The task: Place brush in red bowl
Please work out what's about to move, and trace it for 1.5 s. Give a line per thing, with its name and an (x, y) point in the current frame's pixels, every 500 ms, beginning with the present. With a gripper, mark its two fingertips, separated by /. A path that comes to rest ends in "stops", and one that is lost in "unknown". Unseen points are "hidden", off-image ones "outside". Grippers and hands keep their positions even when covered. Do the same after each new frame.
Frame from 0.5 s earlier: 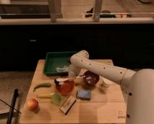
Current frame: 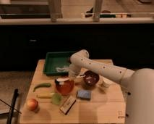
white dish brush: (68, 79) (66, 80) (64, 80) (64, 81)
robot's right gripper: (70, 81)/(69, 79) (68, 81)/(67, 79) (65, 81)/(65, 80) (65, 82)/(64, 81)

